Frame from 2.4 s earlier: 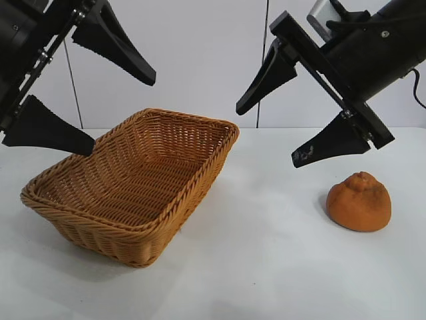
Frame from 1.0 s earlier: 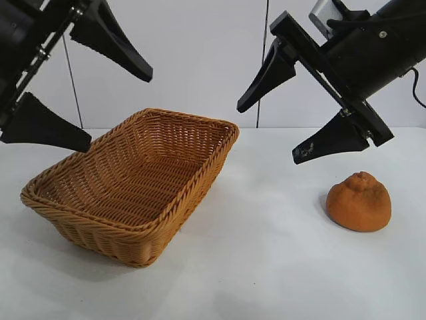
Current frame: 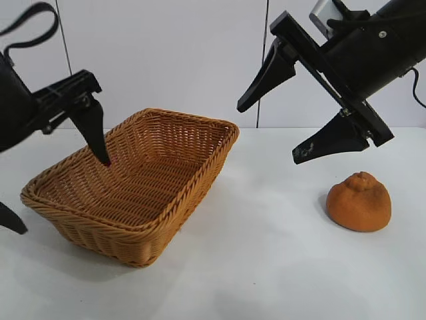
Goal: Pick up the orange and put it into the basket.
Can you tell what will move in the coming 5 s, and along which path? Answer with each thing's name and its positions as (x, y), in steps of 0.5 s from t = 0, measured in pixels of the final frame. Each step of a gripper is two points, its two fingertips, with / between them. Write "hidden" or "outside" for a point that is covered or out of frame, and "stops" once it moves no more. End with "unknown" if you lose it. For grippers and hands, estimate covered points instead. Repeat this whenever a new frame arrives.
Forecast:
wicker basket: (132, 185) (133, 185) (144, 183) (158, 152) (175, 163) (177, 189) (178, 201) stops
robot's left gripper: (34, 219)/(92, 179) (75, 265)/(120, 225) (97, 245)/(102, 240) (78, 176)/(83, 173) (87, 169)/(92, 167) (89, 175)/(94, 174) (84, 219)/(91, 218) (69, 198)/(113, 187) outside/(37, 118) outside outside

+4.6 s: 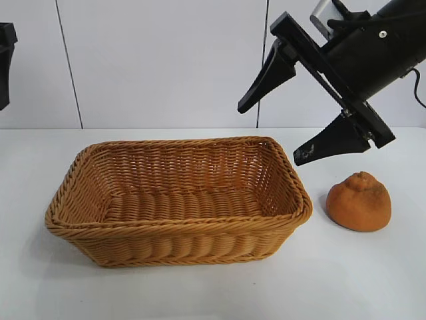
orange: (358, 203) (358, 203) (358, 203) (358, 203) (358, 203) (358, 203) (358, 203) (358, 203) (358, 202) (370, 183) (365, 110)
robot's right gripper: (249, 130)/(284, 161) (249, 130)/(284, 161) (249, 130)/(284, 161) (248, 132)/(284, 164) (248, 136)/(284, 169) (295, 141)/(339, 160) (381, 121)/outside (369, 172)/(412, 181) (357, 220)/(394, 229) (376, 202)/(379, 202) (381, 115)/(384, 116)

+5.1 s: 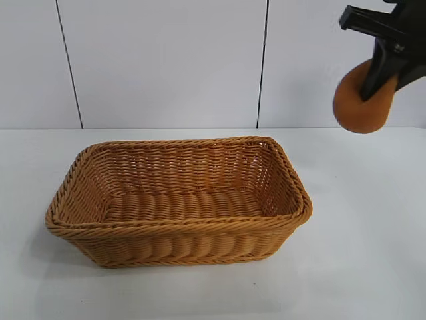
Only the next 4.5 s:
orange: (364, 97) (225, 95) (172, 180) (178, 197) (187, 203) (190, 205) stops
robot's right gripper: (371, 109)/(374, 110) (226, 106)/(229, 107) (176, 186)/(179, 187) (163, 197)/(186, 201) (158, 131)/(205, 133) (237, 82)/(278, 85) (351, 75)/(394, 78) (405, 110)/outside outside outside

